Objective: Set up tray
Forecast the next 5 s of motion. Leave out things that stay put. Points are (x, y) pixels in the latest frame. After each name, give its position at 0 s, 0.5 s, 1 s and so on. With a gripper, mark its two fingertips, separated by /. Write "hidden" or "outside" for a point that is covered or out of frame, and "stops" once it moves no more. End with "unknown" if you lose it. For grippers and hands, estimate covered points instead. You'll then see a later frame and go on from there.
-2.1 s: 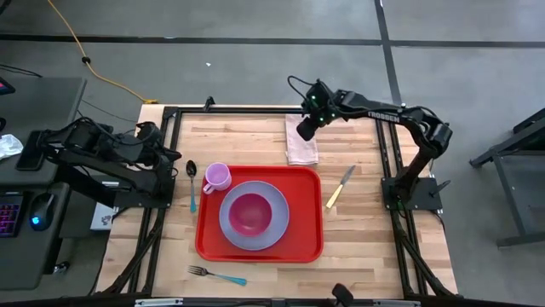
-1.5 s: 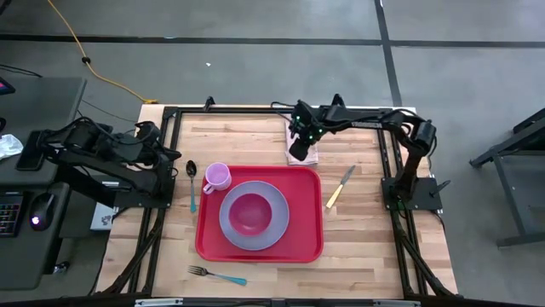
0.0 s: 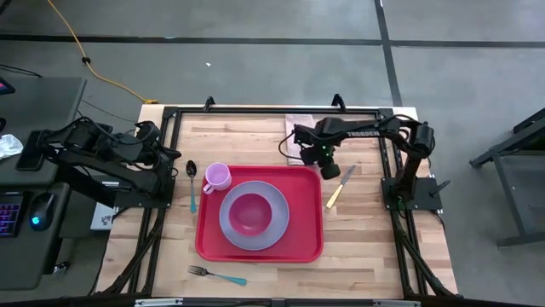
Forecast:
robot's left gripper: (181, 152)/(182, 154) (181, 152)/(183, 154) (181, 152)/(183, 154) (181, 152)/(183, 153) (184, 150)/(186, 152) (196, 159)/(198, 162) (198, 162)/(199, 164) stops
robot's right gripper: (321, 166)/(319, 162) (321, 162)/(320, 159) (320, 165)/(318, 159) (315, 166)/(311, 157) (312, 166)/(308, 156) (310, 166)/(306, 157) (309, 166)/(306, 158) (307, 162)/(306, 160) (309, 159)/(309, 159) (310, 155)/(310, 155) (310, 166)/(310, 166)

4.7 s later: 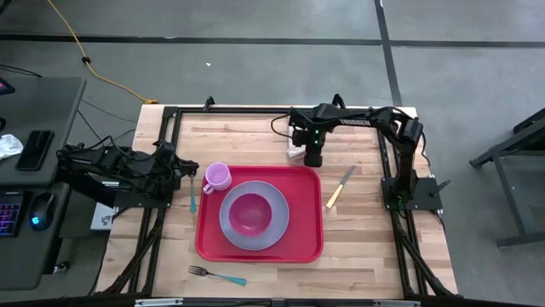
pale pink folded napkin: (301, 136) (301, 153) (301, 175) (303, 194) (304, 206) (303, 210) stops
robot's right gripper: (309, 156)/(309, 156) (309, 175)/(309, 175) (305, 201)/(305, 201) (309, 219)/(309, 219) (312, 232)/(312, 232) (310, 233)/(310, 233) (312, 238)/(311, 237) (312, 240)/(309, 234) (309, 236)/(307, 229) (311, 229)/(309, 222) (310, 230)/(308, 223)

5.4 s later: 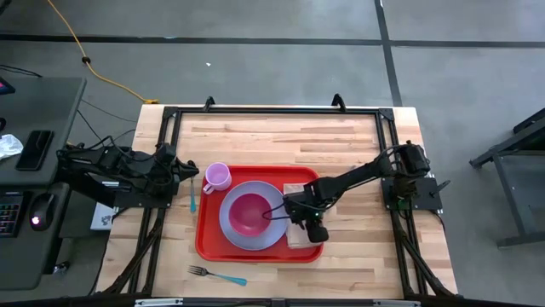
robot's left gripper: (198, 169)/(199, 172) (198, 169)/(199, 172) (198, 170)/(199, 172) (198, 174)/(199, 176) (197, 184)/(198, 186) (208, 196)/(207, 199) (214, 215)/(212, 218) (204, 243)/(204, 246) (182, 256)/(184, 258) (186, 271)/(189, 272) (188, 270)/(192, 272)
robot's right gripper: (308, 233)/(306, 226) (306, 232)/(304, 226) (303, 225)/(302, 218) (304, 207)/(304, 200) (321, 192)/(321, 184) (325, 176)/(324, 168) (329, 163)/(330, 155) (327, 158)/(328, 150) (323, 154)/(325, 146) stops

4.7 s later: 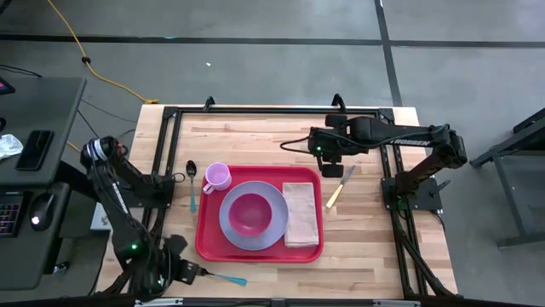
robot's right gripper: (324, 152)/(324, 143) (316, 154)/(317, 146) (316, 155)/(317, 147) (322, 160)/(324, 153) stops

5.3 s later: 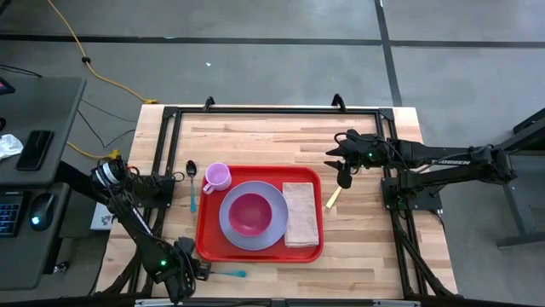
robot's left gripper: (187, 269)/(195, 271) (189, 271)/(197, 273) (189, 271)/(197, 273) (192, 272)/(195, 273) (191, 273)/(193, 273) (182, 274)/(183, 274) (178, 276)/(181, 277) (193, 270)/(198, 274) (189, 267)/(197, 273) (192, 270)/(198, 277) (190, 271)/(196, 279)

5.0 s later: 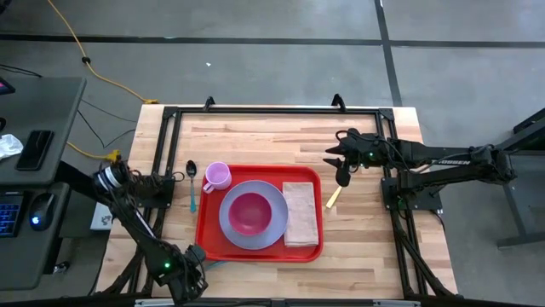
fork with teal handle: (206, 269) (204, 269) (202, 271) (196, 275) (192, 275) (205, 262) (227, 235) (244, 211) (260, 197) (274, 187) (280, 188)
robot's left gripper: (190, 271)/(196, 278) (190, 272)/(193, 276) (193, 281)/(193, 282) (187, 286)/(187, 287) (182, 285)/(182, 286) (192, 269)/(192, 269) (218, 235)/(218, 236) (239, 215)/(239, 216) (251, 199)/(251, 200) (262, 194)/(263, 195) (270, 195)/(271, 196)
robot's right gripper: (322, 160)/(324, 153) (321, 160)/(324, 153) (321, 160)/(324, 153) (321, 160)/(324, 153) (320, 160)/(322, 153) (314, 171)/(314, 163) (311, 185)/(309, 176) (298, 203)/(295, 194) (296, 201)/(292, 192) (293, 192)/(291, 183) (289, 188)/(286, 180)

